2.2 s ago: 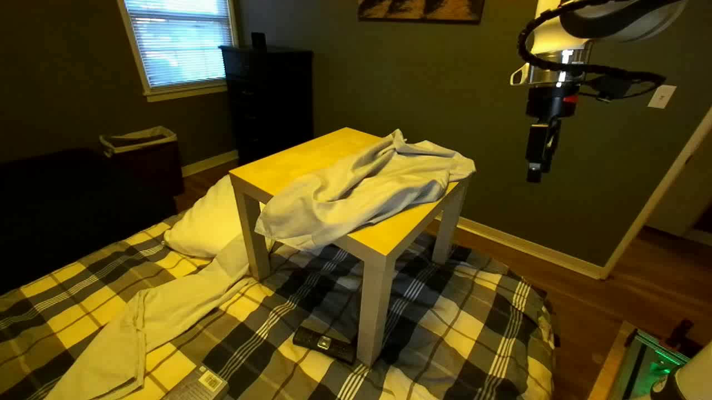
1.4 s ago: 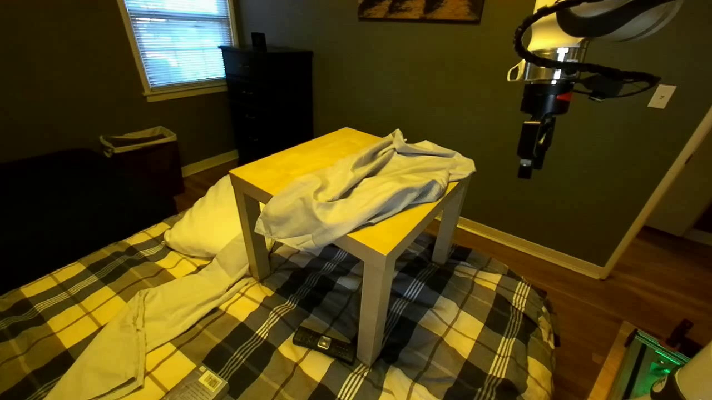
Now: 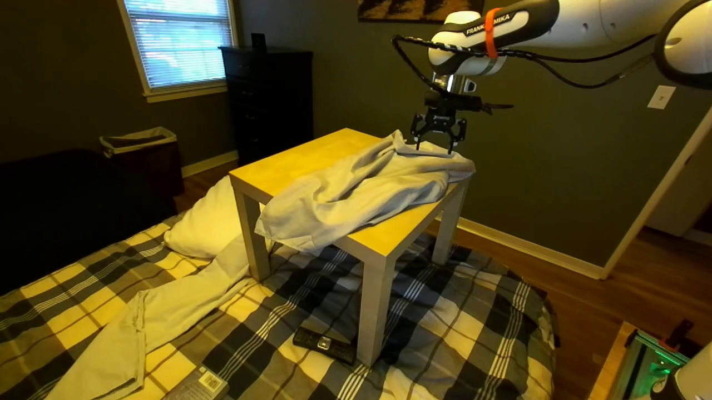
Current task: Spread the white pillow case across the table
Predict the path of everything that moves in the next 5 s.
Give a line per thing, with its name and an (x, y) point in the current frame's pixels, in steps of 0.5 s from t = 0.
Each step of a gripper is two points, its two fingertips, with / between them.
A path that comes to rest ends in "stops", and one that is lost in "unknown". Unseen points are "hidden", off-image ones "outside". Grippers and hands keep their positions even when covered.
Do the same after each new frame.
gripper: (449, 153)/(420, 150) (427, 151)/(401, 144) (419, 157)/(395, 150) (429, 153)/(405, 148) (434, 148)/(412, 143) (438, 144)/(416, 138) (417, 113)/(393, 106) (378, 113)/(350, 104) (355, 141)/(324, 134) (340, 162)/(309, 157) (339, 164)/(307, 160)

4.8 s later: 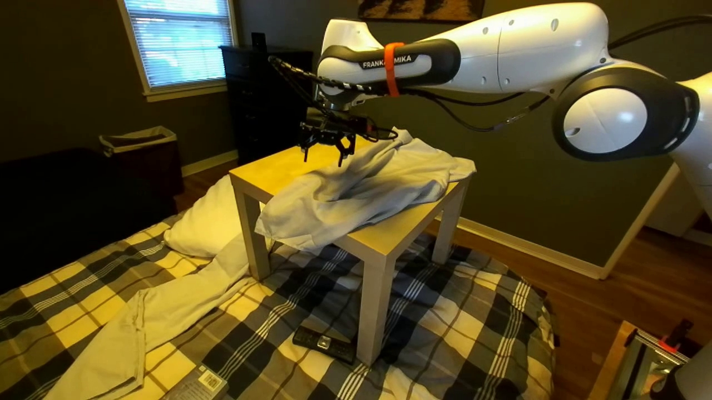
white pillow case: (363, 187) (363, 187) (363, 187) (363, 187) (360, 187) (351, 181) (343, 175) stops
gripper: (339, 165)/(308, 161) (335, 167)/(303, 162) (320, 175)/(295, 172) (310, 179)/(304, 179) (306, 175)/(305, 175) (287, 139)/(287, 139) (281, 125)/(280, 125) (296, 140)/(280, 132) (323, 136)/(289, 129) (318, 163)/(282, 160) (358, 189)/(324, 194)

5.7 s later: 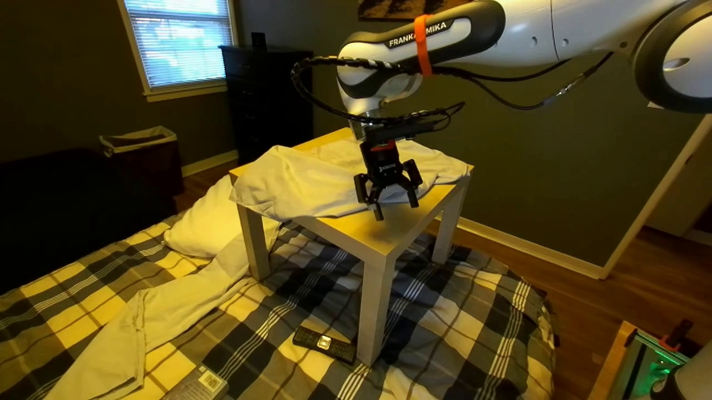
gripper: (415, 207)/(383, 220) (394, 200)/(362, 208) (383, 192)/(355, 199) (409, 207)/(385, 219) (408, 206)/(384, 219) (393, 207)/(369, 218) (382, 201)/(357, 210) (373, 188)/(347, 194) (366, 192)/(347, 195) (358, 194)/(355, 194) (365, 201)/(365, 201)

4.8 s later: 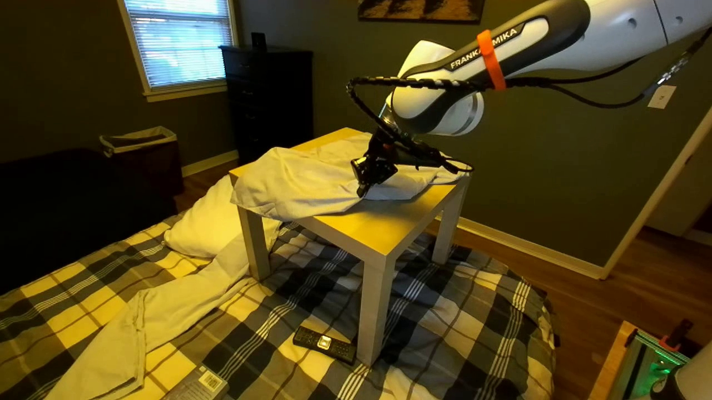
white pillow case: (344, 178) (358, 188) (368, 203) (369, 209) (369, 211) (369, 211) (369, 214) (370, 222) (370, 230) stops
gripper: (361, 195)/(360, 195) (377, 206)/(377, 206) (410, 215)/(409, 215) (404, 224)/(394, 222) (394, 194)/(374, 199) (377, 187)/(352, 198) (378, 202)/(350, 213) (386, 216)/(356, 225) (392, 224)/(362, 232) (397, 231)/(367, 240) (376, 214)/(346, 220)

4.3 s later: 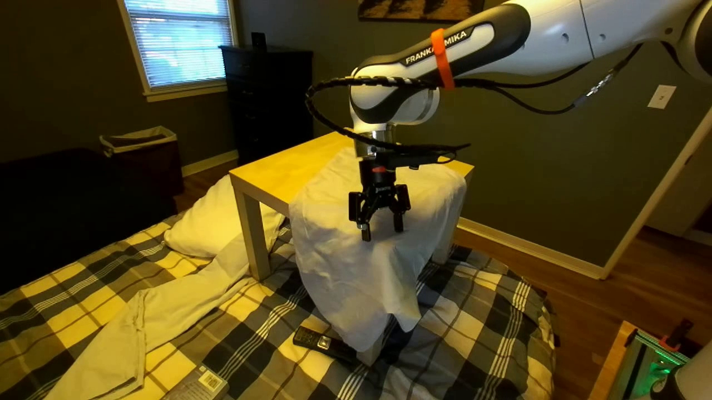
white pillow case: (370, 236) (370, 235) (369, 231) (368, 223) (366, 216) (363, 211) (361, 203) (360, 197) (358, 193) stops
gripper: (399, 231)/(369, 241) (381, 218)/(353, 226) (375, 211)/(343, 215) (371, 203)/(339, 200) (368, 197)/(337, 196) (364, 192)/(333, 192) (362, 186)/(334, 184) (366, 180)/(342, 174) (363, 177)/(339, 169) (351, 169)/(324, 163) (351, 168)/(323, 163)

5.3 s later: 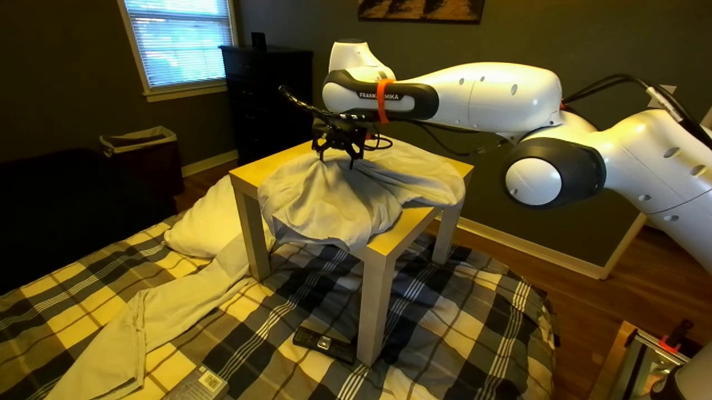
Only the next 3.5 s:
gripper: (351, 167)/(323, 162) (361, 150)/(332, 146) (382, 173)/(358, 169) (371, 172)/(347, 164) (373, 166)/(348, 163) (383, 160)/(359, 160) (383, 156)/(359, 157) (387, 139)/(361, 141)

